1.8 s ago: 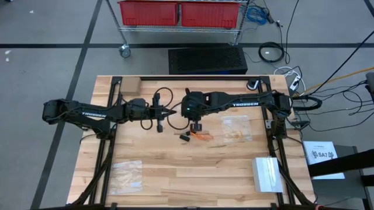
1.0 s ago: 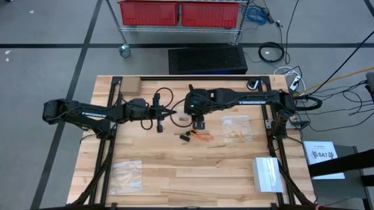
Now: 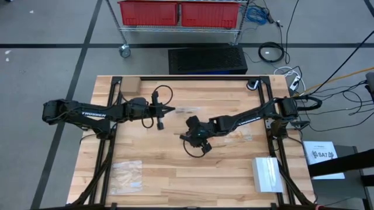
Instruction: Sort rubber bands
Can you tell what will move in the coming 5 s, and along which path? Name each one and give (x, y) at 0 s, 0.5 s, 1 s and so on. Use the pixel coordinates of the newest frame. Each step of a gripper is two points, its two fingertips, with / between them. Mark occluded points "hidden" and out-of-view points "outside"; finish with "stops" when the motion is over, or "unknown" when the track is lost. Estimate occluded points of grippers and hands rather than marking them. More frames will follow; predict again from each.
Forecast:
small black block: (185, 138) (184, 138) (184, 130) (184, 116) (183, 108) (183, 106) hidden hidden hidden hidden hidden
robot's right gripper: (191, 141)/(188, 135) (189, 142)/(187, 136) (186, 138)/(185, 137) (184, 121)/(184, 121) (186, 112)/(186, 112) (186, 107)/(186, 107) (183, 108)/(183, 108) (185, 114)/(185, 109) (186, 117)/(185, 111) (188, 111)/(188, 108) (183, 111)/(183, 111)

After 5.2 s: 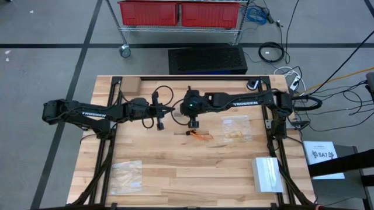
small black block: hidden (184, 112) (184, 113) (186, 115) (188, 117) (189, 118) (190, 118) (191, 118) (187, 112) stops
small black block: (179, 113) (178, 113) (179, 114) (181, 116) (182, 118) (182, 119) (183, 119) (183, 119) (180, 113) stops
robot's right gripper: (183, 112)/(183, 111) (203, 109)/(203, 108) (205, 116)/(205, 115) (202, 115)/(204, 109) (200, 113)/(200, 113) (196, 109)/(196, 109) (201, 112)/(201, 110) (203, 127)/(205, 120) (198, 135)/(200, 130) (197, 137)/(197, 136) (201, 142)/(202, 140)

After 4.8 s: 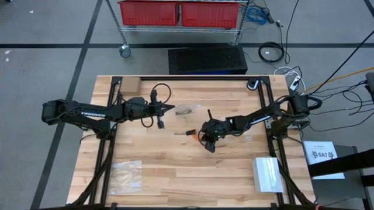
small black block: (191, 132) (191, 132) (191, 132) (191, 132) (191, 132) (191, 132) (191, 128) (189, 107) stops
robot's right gripper: (201, 140)/(201, 140) (199, 141)/(200, 136) (198, 130)/(200, 127) (192, 136)/(193, 134) (196, 130)/(199, 127) (191, 132)/(194, 129) (192, 126)/(192, 126) (192, 105)/(192, 104) (190, 106)/(190, 106) (186, 114)/(186, 111) (185, 115)/(187, 107)

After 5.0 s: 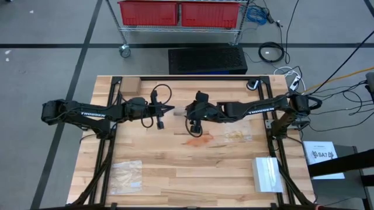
small black block: (184, 113) (183, 112) (180, 111) (177, 109) (175, 108) (176, 108) (177, 109) (179, 110) (181, 112) (182, 120) (184, 120)
small black block: (189, 110) (183, 113) (179, 112) (175, 110) (172, 109) (172, 109) (171, 109) (172, 110) (174, 113) (179, 118) (182, 120)
small black block: (178, 113) (178, 113) (175, 112) (172, 110) (170, 109) hidden hidden hidden (174, 119) (179, 121) (181, 122)
robot's left gripper: (174, 107)/(174, 107) (174, 107)/(174, 107) (174, 108)/(174, 108) (170, 105)/(170, 105) (174, 112)/(175, 112) (183, 112)/(185, 117) (180, 104)/(182, 109) (174, 98)/(176, 103) (175, 101)/(175, 107) (180, 108)/(179, 115) (184, 112)/(183, 116)
robot's right gripper: (185, 115)/(187, 107) (191, 109)/(192, 109) (186, 106)/(186, 106) (199, 114)/(199, 114) (200, 122)/(200, 122) (195, 120)/(198, 117) (187, 120)/(194, 117) (188, 114)/(188, 114) (188, 110)/(188, 110) (192, 112)/(192, 112) (193, 114)/(193, 114)

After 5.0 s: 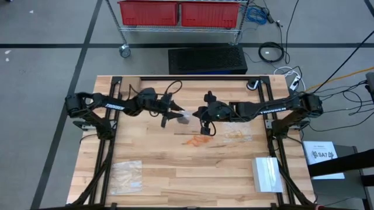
robot's left gripper: (184, 112)/(183, 116) (185, 113)/(185, 116) (185, 116)/(185, 116) (186, 115)/(186, 115) (186, 115)/(186, 115) (186, 112)/(186, 112) (186, 111)/(186, 111) (186, 111)/(186, 111) (182, 105)/(182, 105) (177, 97)/(179, 102) (182, 110)/(183, 114)
robot's right gripper: (193, 114)/(193, 114) (195, 116)/(195, 116) (196, 116)/(196, 116) (187, 116)/(188, 112) (186, 114)/(187, 110) (190, 114)/(190, 113) (202, 119)/(202, 119) (209, 120)/(209, 120) (210, 123)/(211, 117) (209, 121)/(211, 115) (209, 115)/(210, 115)

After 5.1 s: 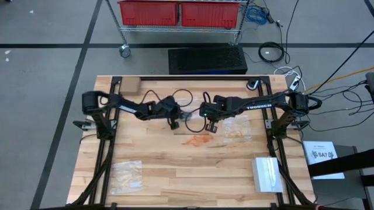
clear zip bag: (188, 113) (183, 116) (178, 120) (169, 123) (159, 125) (157, 125) (157, 125) (157, 127) (158, 129) stops
small black block: (186, 116) (180, 120) (175, 125) hidden hidden hidden hidden (157, 132) (156, 135) stops
small black block: (181, 117) (175, 122) (170, 127) hidden hidden hidden hidden hidden (153, 141) stops
robot's left gripper: (182, 111)/(182, 113) (171, 122)/(171, 122) (170, 119)/(170, 119) (171, 123)/(171, 123) (154, 125)/(154, 125) (157, 128)/(157, 128) (155, 135)/(155, 135) (155, 133)/(155, 134) (154, 139)/(154, 139) (134, 166)/(134, 166) (145, 165)/(145, 165)
robot's right gripper: (210, 116)/(210, 116) (210, 118)/(210, 118) (209, 120)/(209, 120) (208, 119)/(208, 119) (208, 119)/(208, 119) (208, 120)/(208, 120) (208, 121)/(208, 121) (208, 121)/(208, 121) (208, 121)/(208, 121) (208, 121)/(208, 121) (208, 126)/(208, 126)

